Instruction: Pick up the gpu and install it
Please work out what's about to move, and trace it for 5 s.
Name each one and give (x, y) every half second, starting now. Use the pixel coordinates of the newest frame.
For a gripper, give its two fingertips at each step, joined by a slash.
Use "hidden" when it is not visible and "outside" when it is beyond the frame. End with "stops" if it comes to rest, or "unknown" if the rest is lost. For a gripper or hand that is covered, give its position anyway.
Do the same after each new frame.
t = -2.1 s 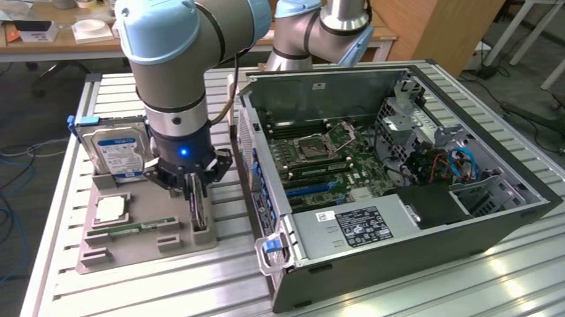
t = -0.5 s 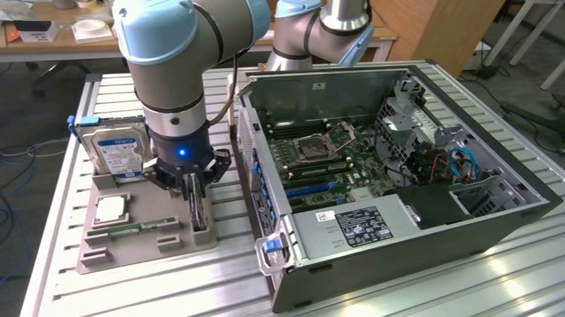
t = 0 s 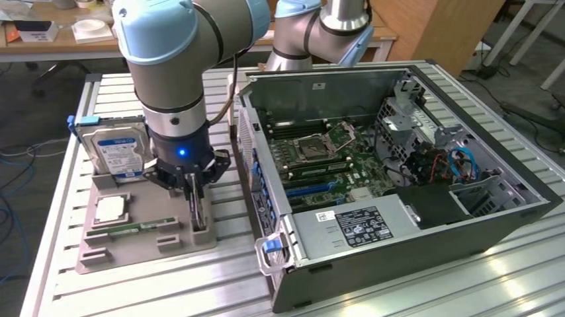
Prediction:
graphics card: (195, 198) (195, 198) (195, 198) (195, 198) (195, 198) (195, 198) (194, 196) (194, 193) (193, 191) (192, 188) (192, 186)
gripper: (202, 196)/(188, 199) (201, 197)/(190, 198) (201, 197)/(190, 198) (200, 197)/(190, 198) (200, 197)/(190, 198) (200, 197)/(190, 198) (199, 196)/(190, 198) (199, 193)/(189, 195) (198, 190)/(188, 191) (198, 186)/(188, 188) (197, 184)/(187, 185)

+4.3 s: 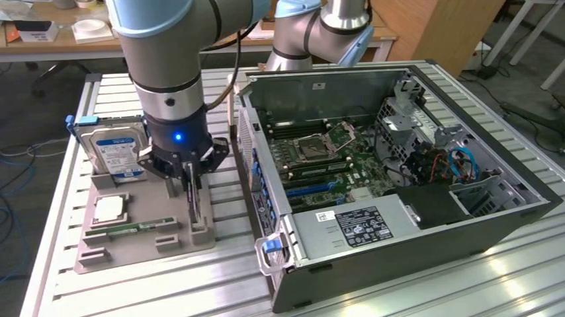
graphics card: (192, 189) (192, 187) (191, 185) (191, 183) (190, 181) (190, 179) (189, 176) (189, 174) (188, 171) stops
gripper: (198, 188)/(188, 189) (197, 185)/(187, 186) (197, 182)/(187, 184) (197, 180)/(186, 182) (196, 178)/(186, 180) (196, 176)/(185, 178) (196, 174)/(185, 175) (195, 171)/(184, 173) (195, 169)/(184, 170) stops

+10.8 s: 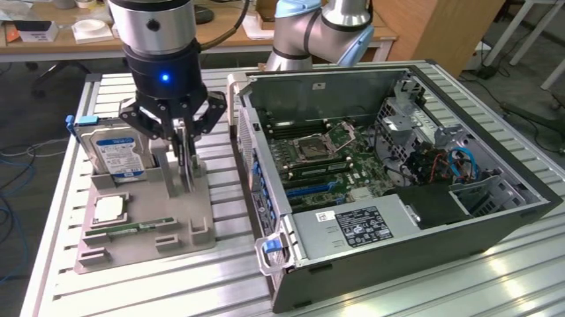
graphics card: (185, 156) (184, 154) (184, 153) (183, 151) (183, 150) (182, 148) (182, 146) (181, 143) (180, 141) (179, 137) (179, 135)
gripper: (191, 154)/(180, 155) (191, 152)/(179, 154) (190, 151)/(179, 153) (190, 150)/(178, 151) (189, 148)/(178, 150) (189, 147)/(177, 149) (189, 146)/(177, 147) (188, 143)/(176, 145) (187, 140)/(175, 142) (186, 136)/(174, 138) (185, 132)/(172, 134)

